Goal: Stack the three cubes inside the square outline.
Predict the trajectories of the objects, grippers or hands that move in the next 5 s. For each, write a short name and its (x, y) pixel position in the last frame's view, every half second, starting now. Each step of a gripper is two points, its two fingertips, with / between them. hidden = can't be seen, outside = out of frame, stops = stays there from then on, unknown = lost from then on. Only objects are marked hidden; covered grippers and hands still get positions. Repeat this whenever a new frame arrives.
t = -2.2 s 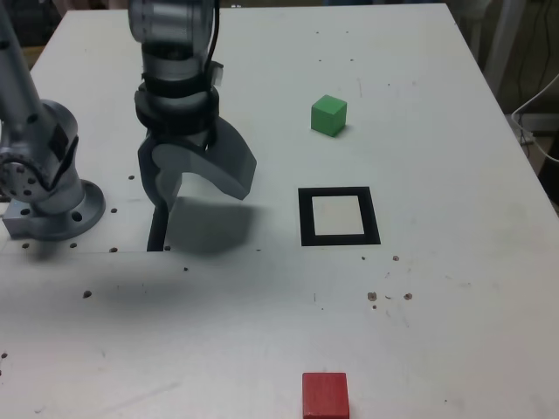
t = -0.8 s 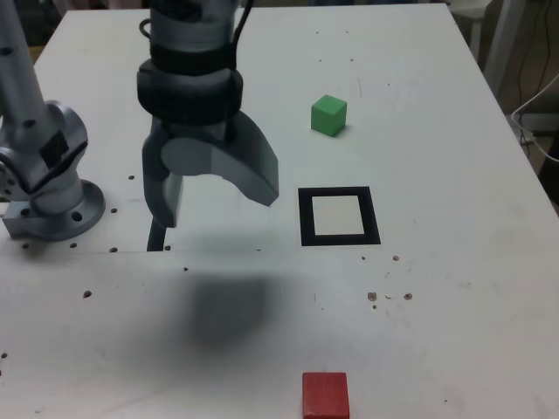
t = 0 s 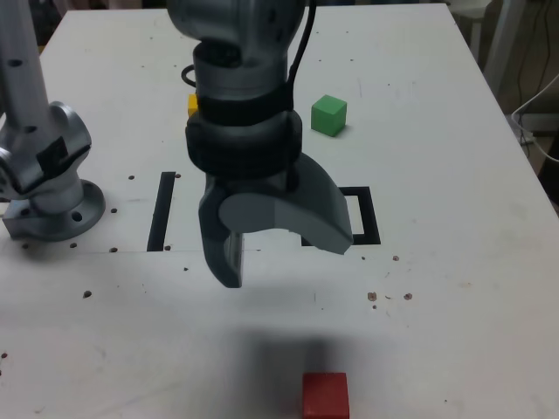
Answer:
red cube: (326, 399) (326, 399) (326, 399) (326, 399) (326, 399) (326, 399) (325, 400) (323, 402) (314, 403) (316, 366) (326, 289)
gripper: (343, 266)/(242, 267) (333, 284)/(230, 282) (367, 326)/(265, 333) (358, 361)/(263, 366) (359, 397)/(272, 389) (360, 392)/(286, 386) outside/(289, 413) (346, 415)/(288, 410) (334, 409)/(294, 406) (327, 389)/(297, 387) (334, 293)/(310, 291)

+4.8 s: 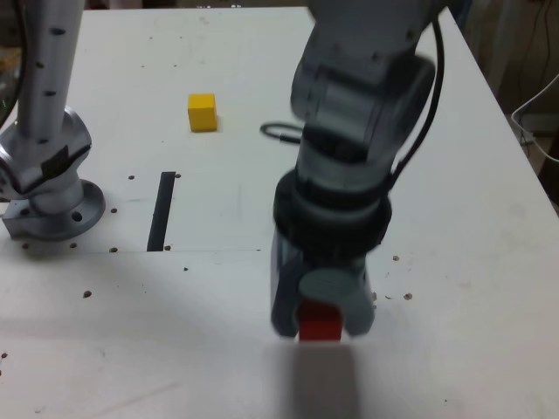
red cube: (320, 316) (335, 247) (343, 196) (339, 190) (340, 200) (340, 204) (340, 206) stops
gripper: (326, 322)/(302, 320) (339, 244)/(317, 243) (349, 201)/(329, 200) (340, 196)/(320, 195) (344, 210)/(326, 208) (360, 216)/(323, 211) (393, 209)/(321, 201) (394, 187)/(317, 182) (367, 137)/(288, 136) (324, 85)/(253, 91) (274, 65)/(209, 67)

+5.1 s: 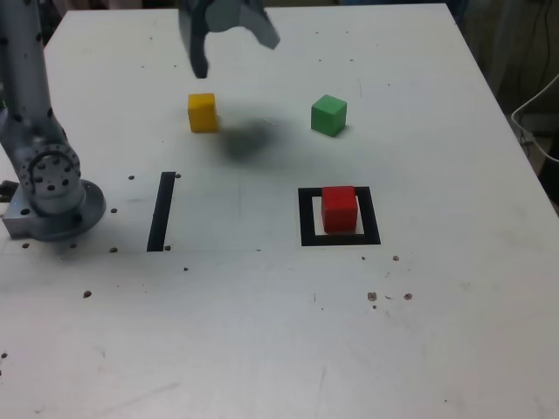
yellow cube: (203, 113) (203, 113) (203, 113) (203, 113) (205, 111) (205, 109) (210, 101) (226, 90) (247, 96) (262, 100) (269, 100)
gripper: (266, 67)/(201, 68) (236, 89)/(174, 83) (236, 101)/(177, 96) (229, 106)/(175, 103) (229, 123)/(190, 120) (213, 123)/(192, 121) (208, 112)/(192, 111) (236, 99)/(217, 96) (265, 118)/(246, 116) (271, 119)/(251, 117) (278, 112)/(258, 111)

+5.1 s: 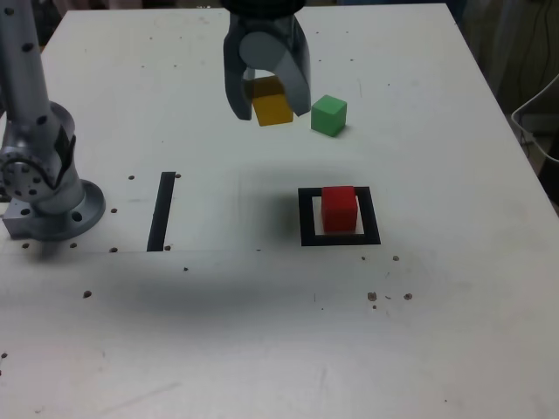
yellow cube: (271, 100) (294, 123) (327, 112) (332, 135) (338, 159) (342, 175) (343, 179) stops
gripper: (281, 113)/(261, 112) (306, 136)/(285, 135) (335, 123)/(315, 122) (325, 159)/(306, 157) (342, 174)/(323, 172) (351, 192)/(324, 188) (390, 196)/(317, 183) (375, 188)/(301, 173) (364, 117)/(285, 104) (341, 86)/(273, 65) (348, 90)/(285, 64)

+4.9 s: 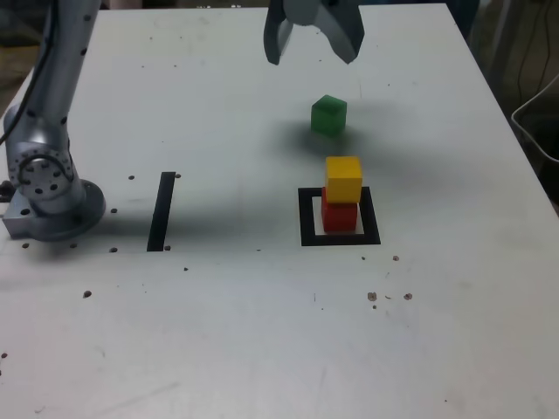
green cube: (328, 115) (328, 115) (328, 115) (328, 115) (327, 115) (324, 115) (327, 113) (325, 69) (325, 78) (328, 109) (336, 129)
gripper: (347, 82)/(284, 57) (345, 106)/(286, 78) (347, 117)/(292, 89) (347, 134)/(299, 109) (328, 126)/(307, 116) (318, 119)/(312, 117) (320, 115)/(318, 114) (320, 70)/(317, 69) (316, 82)/(313, 81) (323, 116)/(319, 115) (328, 139)/(325, 138)

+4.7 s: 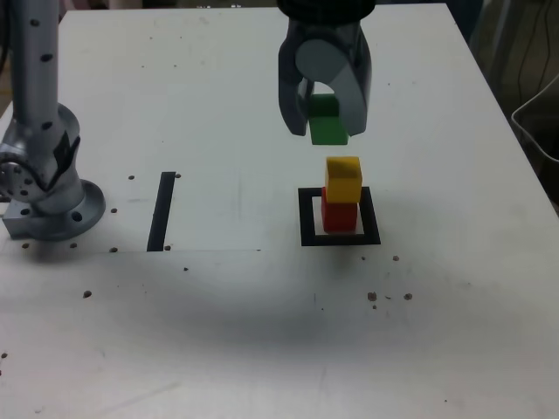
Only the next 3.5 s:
green cube: (328, 119) (341, 135) (341, 142) (338, 150) (339, 153) stops
gripper: (320, 125)/(317, 125) (337, 142)/(332, 141) (335, 150)/(328, 149) (363, 165)/(324, 159) (404, 169)/(321, 153) (374, 144)/(287, 130) (301, 151)/(212, 139) (264, 165)/(180, 154)

